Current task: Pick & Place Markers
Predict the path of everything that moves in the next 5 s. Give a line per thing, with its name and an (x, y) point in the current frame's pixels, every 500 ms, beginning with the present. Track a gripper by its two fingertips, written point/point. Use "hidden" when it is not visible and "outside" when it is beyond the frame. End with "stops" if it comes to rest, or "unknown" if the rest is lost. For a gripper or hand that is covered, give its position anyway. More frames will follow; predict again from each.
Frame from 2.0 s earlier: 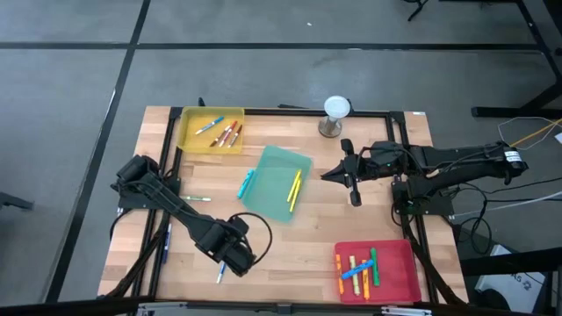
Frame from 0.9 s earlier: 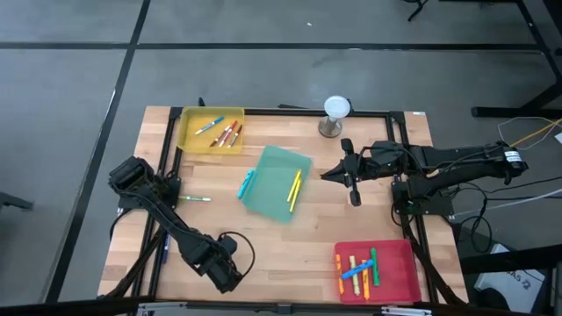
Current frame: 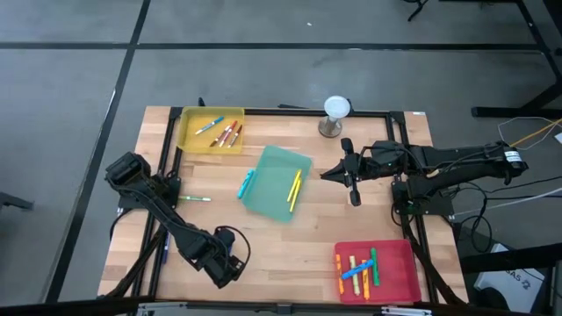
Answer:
white marker with dark blue cap: hidden hidden hidden (227, 258) (224, 267) (223, 269) (223, 269) (222, 269) (219, 268) (218, 269) (238, 241)
robot's left gripper: (220, 257)/(233, 265) (220, 258)/(232, 266) (219, 259)/(232, 266) (217, 255)/(230, 262) (220, 248)/(233, 255) (220, 253)/(233, 260) (218, 254)/(230, 260) (221, 256)/(227, 259) (222, 259)/(224, 260) (222, 259)/(223, 260) (237, 242)/(238, 243)

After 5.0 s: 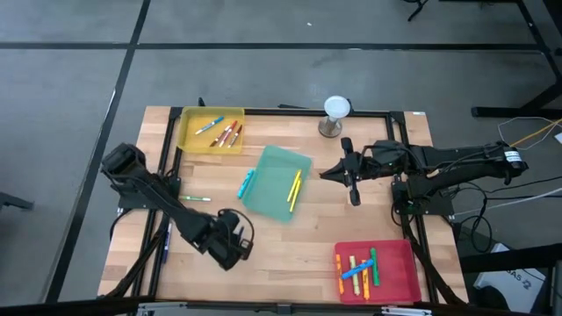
white marker with dark blue cap: (238, 241) (253, 214) (269, 188) (284, 162) (273, 140) (250, 120) (234, 114) (228, 117) (222, 121) (221, 125) (221, 128)
robot's left gripper: (237, 242)/(238, 243) (262, 201)/(263, 201) (285, 178)/(286, 179) (287, 161)/(287, 162) (281, 137)/(281, 138) (249, 117)/(250, 118) (226, 98)/(228, 99) (225, 102)/(227, 102) (225, 115)/(226, 115) (224, 118)/(225, 119) (220, 121)/(223, 122)
robot's right gripper: (320, 177)/(320, 176) (318, 173)/(318, 172) (318, 170)/(318, 169) (321, 169)/(319, 165) (323, 168)/(320, 160) stops

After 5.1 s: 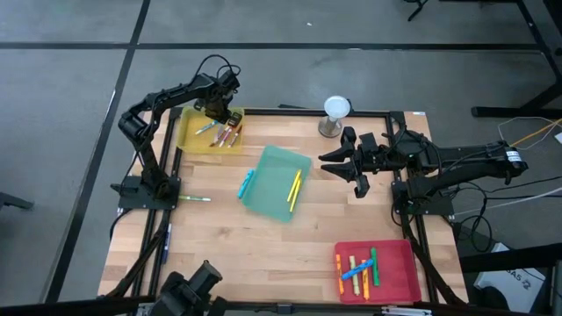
white marker with brown cap: (220, 136) (216, 137) hidden hidden hidden (209, 133) stops
robot's left gripper: (219, 121)/(223, 123) (218, 122)/(222, 125) (221, 128)/(225, 130) (218, 151)/(221, 156) (210, 171)/(213, 179) (199, 183)/(208, 188) (193, 194)/(200, 203) (197, 196)/(201, 206) (194, 197)/(198, 207) (194, 203)/(196, 208) (196, 205)/(196, 207)

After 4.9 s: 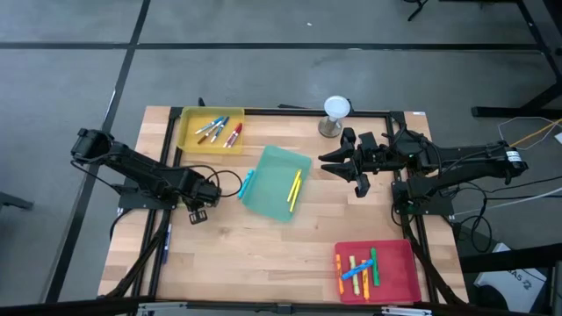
robot's left gripper: (195, 205)/(196, 207) (202, 204)/(202, 204) (205, 202)/(205, 202) (214, 189)/(214, 189) (219, 173)/(222, 183) (227, 167)/(230, 178) (226, 162)/(229, 173) (226, 161)/(228, 171) (226, 159)/(228, 169) (225, 163)/(227, 172) (225, 168)/(228, 178)

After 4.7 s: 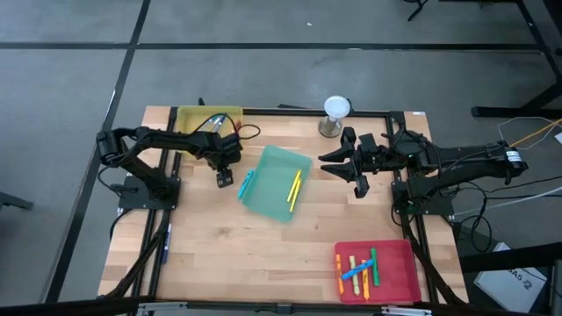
white marker with dark blue cap: (217, 128) (221, 132) (225, 135) stops
white marker with green cap: hidden hidden (200, 184) (198, 191) (194, 203) hidden hidden hidden hidden hidden hidden
white marker with light blue cap: (206, 126) (210, 130) (213, 135) stops
white marker with brown cap: (208, 132) hidden hidden hidden (218, 139) stops
robot's left gripper: (226, 167)/(228, 177) (225, 166)/(228, 176) (228, 163)/(236, 170) (217, 185)/(221, 195) (210, 196)/(214, 208) (206, 208)/(206, 220) (200, 207)/(199, 220) (197, 205)/(196, 217) (195, 207)/(194, 217) (193, 211)/(193, 217) (194, 215)/(194, 216)

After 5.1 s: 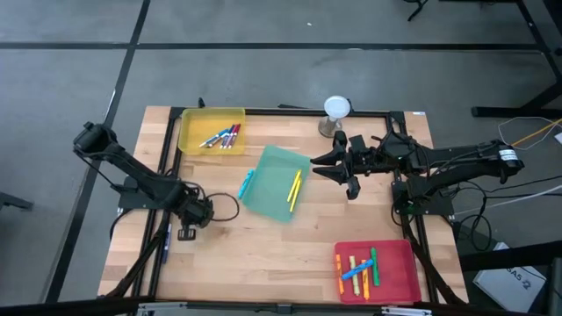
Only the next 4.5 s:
robot's left gripper: (195, 220)/(195, 220) (199, 215)/(199, 215) (217, 210)/(217, 210) (236, 217)/(236, 220) (234, 195)/(241, 202) (224, 184)/(232, 189) (231, 180)/(239, 185) (230, 181)/(241, 188) (236, 181)/(246, 188) (237, 182)/(247, 188)
robot's right gripper: (312, 169)/(311, 162) (314, 176)/(312, 168) (315, 183)/(313, 175) stops

